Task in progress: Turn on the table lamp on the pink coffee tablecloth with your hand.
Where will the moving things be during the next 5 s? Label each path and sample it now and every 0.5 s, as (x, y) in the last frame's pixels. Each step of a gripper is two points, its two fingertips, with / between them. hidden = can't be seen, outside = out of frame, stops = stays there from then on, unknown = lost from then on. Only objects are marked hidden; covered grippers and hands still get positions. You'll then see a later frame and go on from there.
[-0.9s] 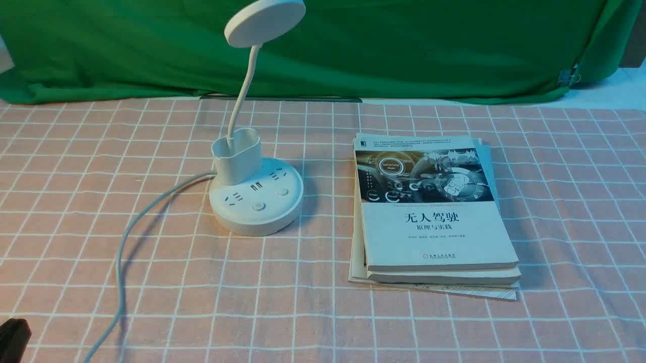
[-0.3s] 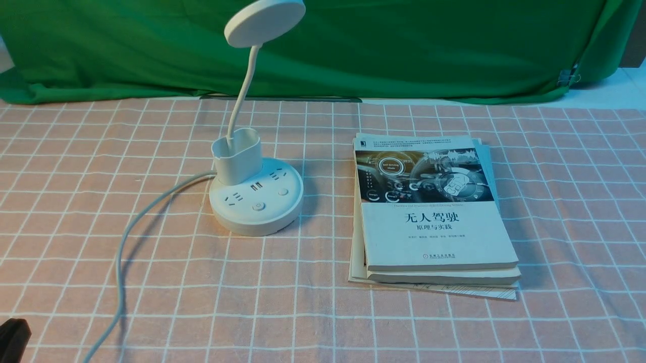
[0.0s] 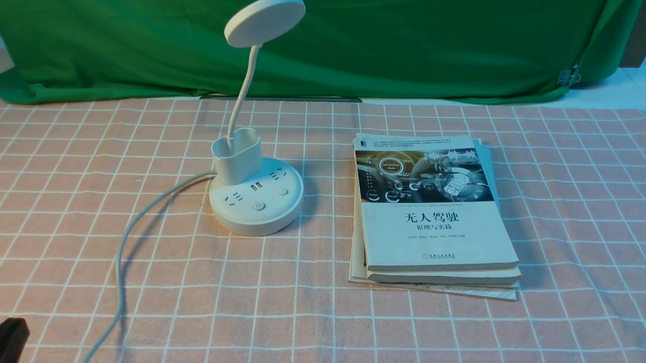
robot's left gripper: (20, 328)/(20, 328) outside outside outside (211, 229)/(211, 229) (281, 179)/(281, 179) (288, 189)/(288, 189) (284, 199)/(284, 199) (279, 192)/(279, 192) (283, 192)/(283, 192) (289, 188)/(289, 188)

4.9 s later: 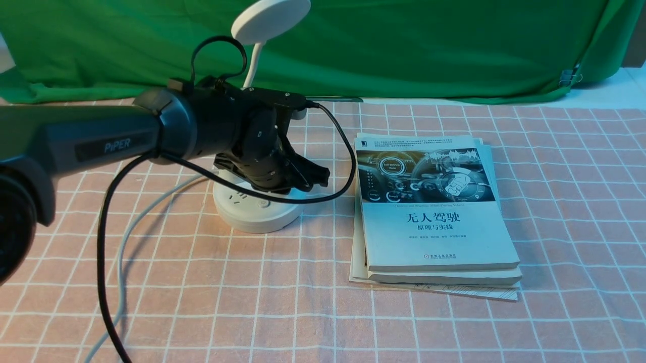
robot's left gripper: (288, 188)/(288, 188) (289, 186)/(290, 186) (294, 178)/(294, 178) (295, 182)/(295, 182) (267, 219)/(267, 219) (164, 191)/(165, 191) (85, 179)/(86, 179) (4, 222)/(5, 223) outside (25, 319)/(27, 320) (31, 329)/(33, 329)

